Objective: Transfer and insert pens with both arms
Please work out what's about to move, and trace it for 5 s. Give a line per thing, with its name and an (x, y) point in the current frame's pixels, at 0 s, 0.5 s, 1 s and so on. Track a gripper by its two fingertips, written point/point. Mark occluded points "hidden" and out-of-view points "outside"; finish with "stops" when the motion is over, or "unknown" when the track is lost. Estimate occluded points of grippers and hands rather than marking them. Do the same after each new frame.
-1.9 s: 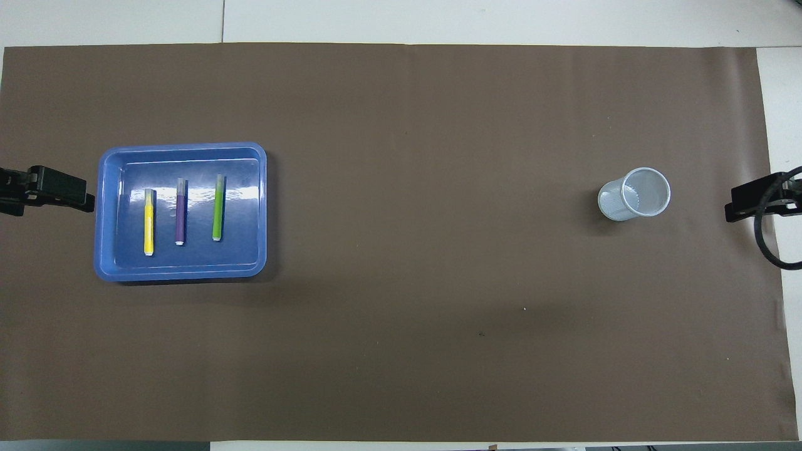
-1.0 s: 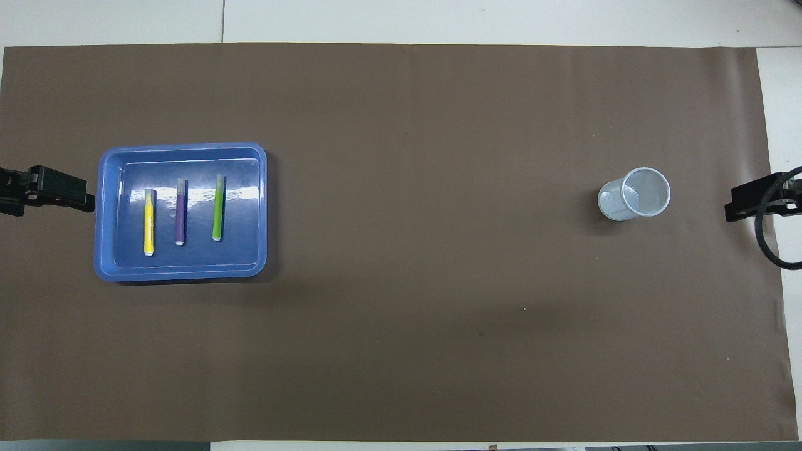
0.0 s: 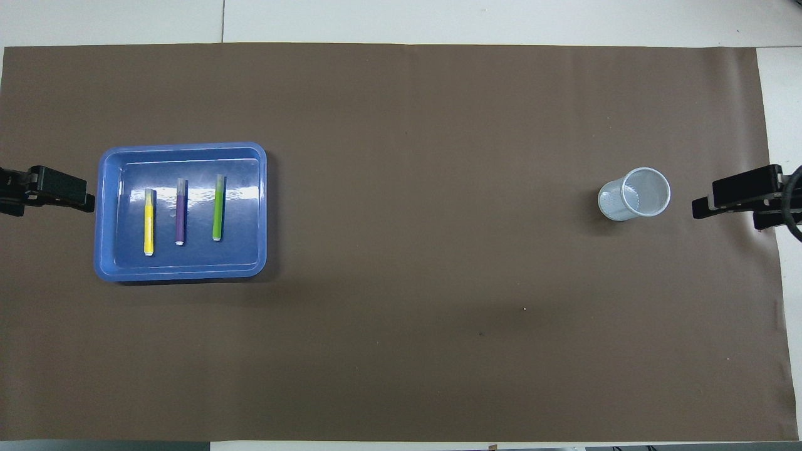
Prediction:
green pen: (218, 208) (218, 208) (218, 208) (218, 208) (218, 208) (218, 208) (218, 208) (218, 208) (217, 208) (205, 205) (307, 208)
robot's left gripper: (88, 204)/(21, 208) (90, 204)/(23, 208) (112, 200)/(46, 201) (160, 200)/(104, 200) (200, 203)/(151, 203) (221, 200)/(176, 199) (236, 206)/(194, 205) (229, 205)/(205, 205) (221, 205)/(213, 204) (207, 198)/(198, 200) (310, 198)/(304, 204)
robot's right gripper: (755, 221)/(698, 210) (692, 222)/(643, 212) (659, 241)/(622, 223) (641, 239)/(609, 218) (636, 241)/(605, 219) (625, 246)/(598, 223) (616, 248)/(588, 227) (616, 248)/(587, 227) (616, 248)/(587, 227) (615, 248)/(587, 226) (539, 232)/(511, 207)

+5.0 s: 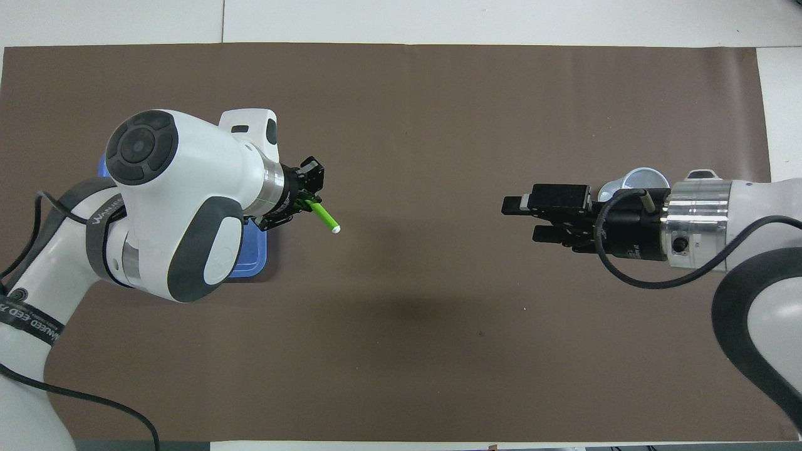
green pen: (316, 208) (396, 192) (452, 206) (462, 214) (466, 218) (466, 217) (466, 214) (484, 214) (507, 215) (635, 191) (651, 187)
robot's left gripper: (316, 197)/(310, 203) (394, 181)/(392, 190) (443, 195)/(441, 205) (457, 206)/(455, 216) (458, 205)/(455, 215) (457, 205)/(455, 215) (455, 202)/(453, 212) (456, 197)/(450, 220) (421, 176)/(392, 221) (328, 164)/(290, 195) (240, 183)/(197, 191)
robot's right gripper: (535, 232)/(507, 206) (504, 228)/(487, 195) (491, 227)/(474, 198) (484, 227)/(468, 201) (479, 228)/(466, 207) (479, 226)/(469, 210) (475, 222)/(471, 215) (475, 221)/(471, 214) (543, 222)/(535, 218) (669, 187)/(658, 193) (680, 179)/(671, 186)

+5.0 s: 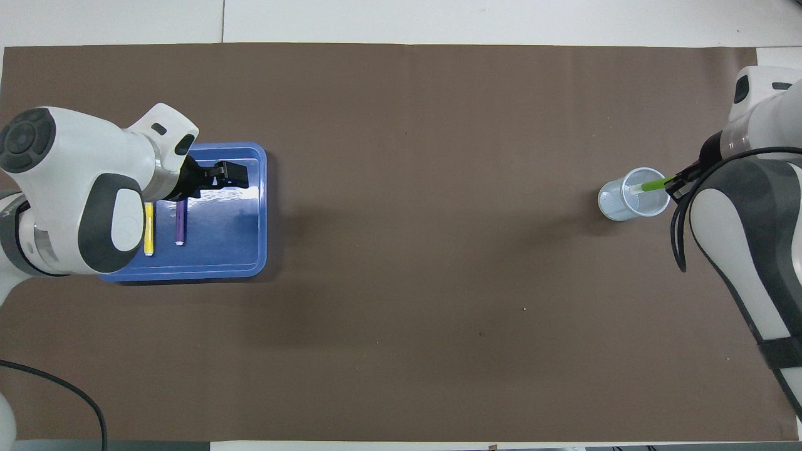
green pen: (652, 187) (644, 193) (634, 198) (630, 200) (629, 197) (634, 198) hidden hidden hidden hidden hidden
purple pen: (180, 212) (180, 212) (180, 212) (183, 212) (175, 206) (269, 209) (332, 201) (393, 193) (455, 184) (462, 187) (468, 190)
robot's left gripper: (236, 185)/(193, 192) (194, 205)/(151, 203) (203, 215)/(170, 213) (187, 212)/(179, 211) (184, 204)/(176, 206) (269, 201)/(263, 207) (359, 195)/(355, 203) (422, 191)/(419, 200) (452, 174)/(451, 184) (464, 179)/(462, 189) (467, 182)/(465, 192)
robot's right gripper: (680, 180)/(671, 187) (671, 187)/(662, 194) (656, 193)/(648, 200) (661, 191)/(641, 208) (676, 172)/(637, 206) (613, 189)/(578, 208) (558, 199)/(533, 183) (531, 201)/(519, 170) (508, 221)/(496, 198) (509, 208)/(498, 188) (497, 208)/(487, 188)

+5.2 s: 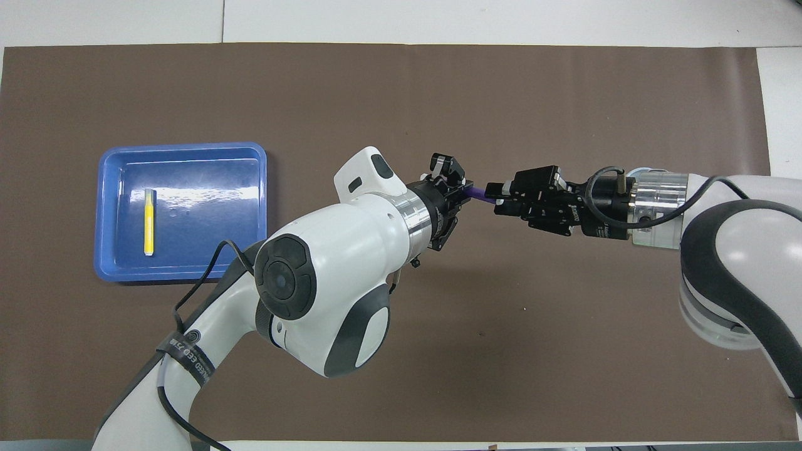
purple pen: (471, 192) (473, 193) (474, 193) (475, 200) (530, 198) (625, 180) (667, 180) (659, 188) (653, 190) stops
yellow pen: (149, 223) (149, 223) (149, 223) (149, 223) (149, 223) hidden (149, 223) (149, 223) (149, 220) (148, 217) (196, 203)
robot's left gripper: (467, 182)/(465, 192) (467, 182)/(465, 192) (467, 182)/(466, 192) (469, 171)/(463, 204) (401, 147)/(380, 196) (284, 160)/(252, 190) (193, 182)/(150, 191) (168, 212)/(126, 213) (166, 218)/(141, 219) (151, 213)/(144, 214) (196, 197)/(188, 201)
robot's right gripper: (495, 206)/(486, 191) (493, 204)/(487, 194) (492, 204)/(489, 198) (492, 207)/(489, 202) (565, 214)/(558, 212) (669, 170)/(660, 174) (710, 174)/(702, 179) (690, 184)/(683, 188) (676, 193)/(667, 198) (685, 179)/(656, 197) (610, 186)/(575, 187)

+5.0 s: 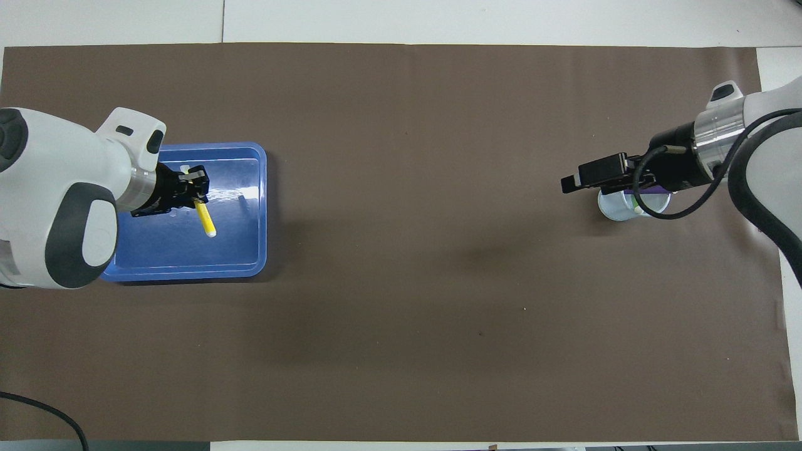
yellow pen: (199, 202) (305, 203) (380, 194) (426, 194) (444, 195) (447, 196) (452, 200) (528, 199) (680, 184) (677, 185) (672, 201)
robot's left gripper: (202, 196)/(194, 200) (305, 193)/(299, 200) (388, 178)/(385, 187) (419, 181)/(418, 191) (435, 183)/(434, 193) (437, 185)/(436, 195) (439, 186)/(438, 197) (401, 155)/(384, 202) (314, 164)/(279, 198) (217, 198)/(171, 212) (133, 211)/(79, 216)
robot's right gripper: (603, 187)/(568, 186) (540, 192)/(515, 165) (501, 207)/(484, 175) (491, 210)/(477, 184) (474, 217)/(460, 194) (469, 211)/(461, 199) (468, 208)/(464, 201) (590, 214)/(582, 212) (725, 176)/(715, 183) (706, 188)/(698, 195) (707, 201)/(699, 208)

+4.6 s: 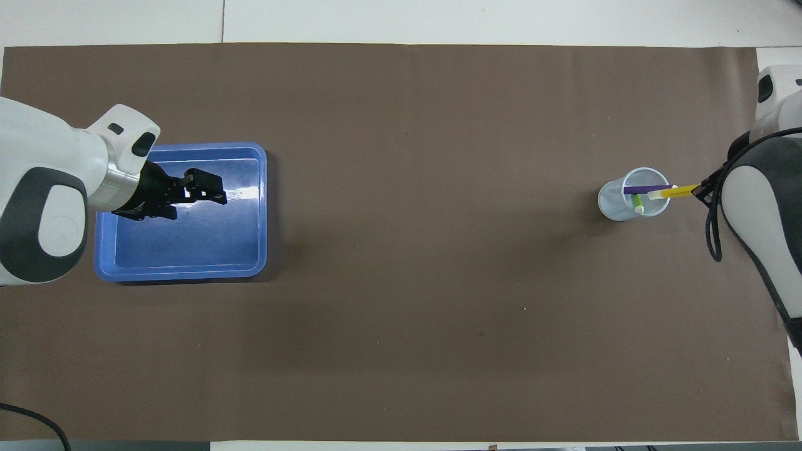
yellow pen: (674, 192) (671, 204) (652, 207) stops
robot's left gripper: (195, 201)/(148, 212) (123, 210)/(67, 215) (84, 198)/(19, 201) (101, 202)/(37, 204) (117, 214)/(55, 213) (116, 213)/(54, 212) (114, 212)/(51, 211) (114, 212)/(51, 211) (107, 213)/(41, 212) stops
robot's right gripper: (707, 193)/(699, 200) (704, 201)/(696, 208) (706, 194)/(684, 212) (783, 162)/(729, 197) outside/(754, 217) outside/(760, 207) outside/(761, 204) outside/(758, 211) outside/(739, 211) outside/(746, 219) outside/(741, 207)

